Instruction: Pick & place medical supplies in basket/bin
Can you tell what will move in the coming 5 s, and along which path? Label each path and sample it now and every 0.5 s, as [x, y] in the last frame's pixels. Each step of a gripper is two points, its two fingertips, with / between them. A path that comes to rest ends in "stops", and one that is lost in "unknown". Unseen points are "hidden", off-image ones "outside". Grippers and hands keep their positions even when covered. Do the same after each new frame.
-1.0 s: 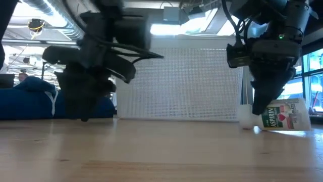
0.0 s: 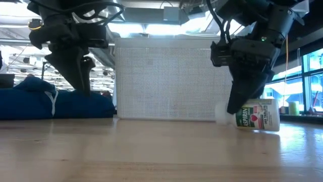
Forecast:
white aspirin bottle: [249, 115] [208, 77] [178, 30] hidden hidden hidden hidden hidden hidden hidden hidden
robot's left gripper: [88, 95]/[81, 92] [91, 75]/[84, 69] [94, 49]/[87, 39] [97, 0]/outside [97, 11]/outside [99, 4]/outside [97, 13]/outside [88, 28]/[82, 18] [88, 39]/[83, 29] [90, 47]/[87, 39] [90, 48]/[88, 40]
robot's right gripper: [230, 113]/[232, 116] [196, 73]/[197, 82] outside [151, 50]/[153, 51] [148, 86]/[151, 84] [149, 88]/[153, 84] [161, 40]/[164, 49] outside outside/[251, 18] [302, 1]/[261, 29] [272, 27]/[253, 44]

